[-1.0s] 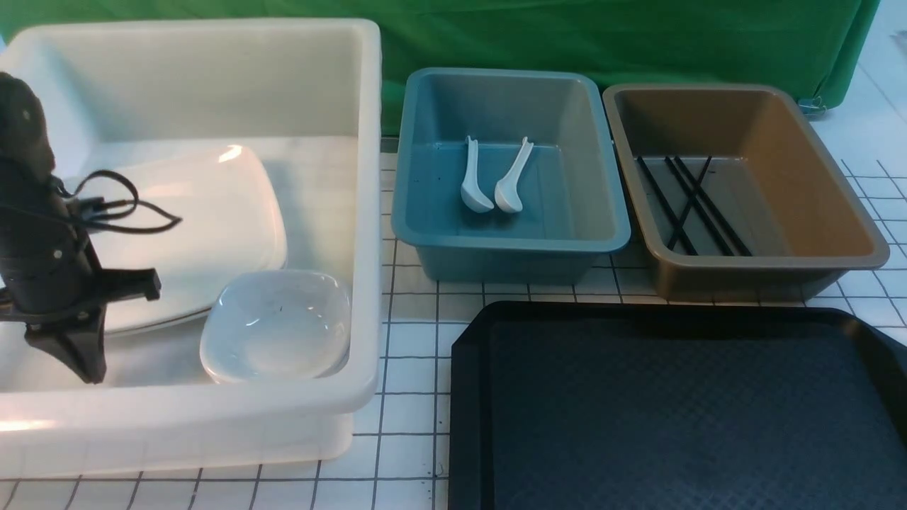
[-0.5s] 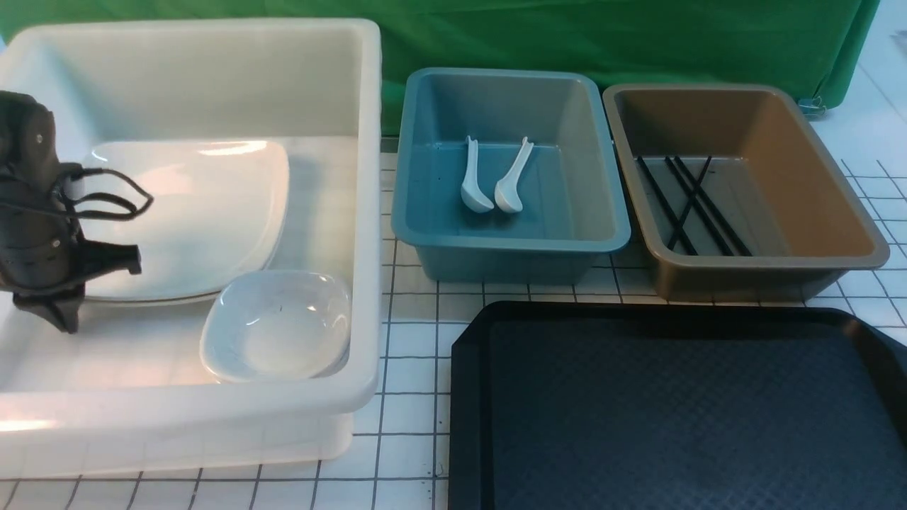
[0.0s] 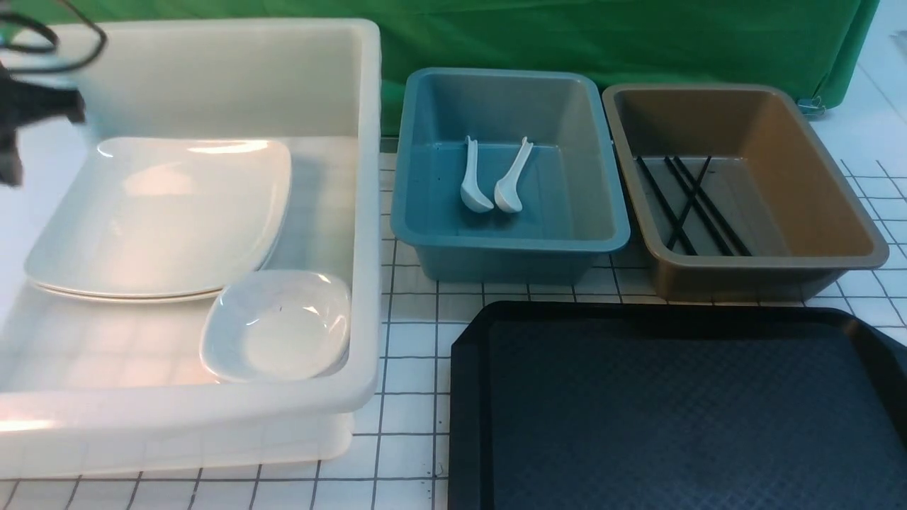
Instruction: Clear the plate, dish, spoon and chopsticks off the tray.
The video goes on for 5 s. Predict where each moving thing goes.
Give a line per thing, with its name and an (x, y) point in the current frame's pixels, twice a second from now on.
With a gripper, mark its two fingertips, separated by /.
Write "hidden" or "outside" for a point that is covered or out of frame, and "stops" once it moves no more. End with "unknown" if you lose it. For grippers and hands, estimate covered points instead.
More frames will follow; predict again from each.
robot's left gripper: (11, 179)/(11, 179) outside outside outside outside outside outside outside outside (13, 437)/(14, 437) (21, 451)/(22, 451)

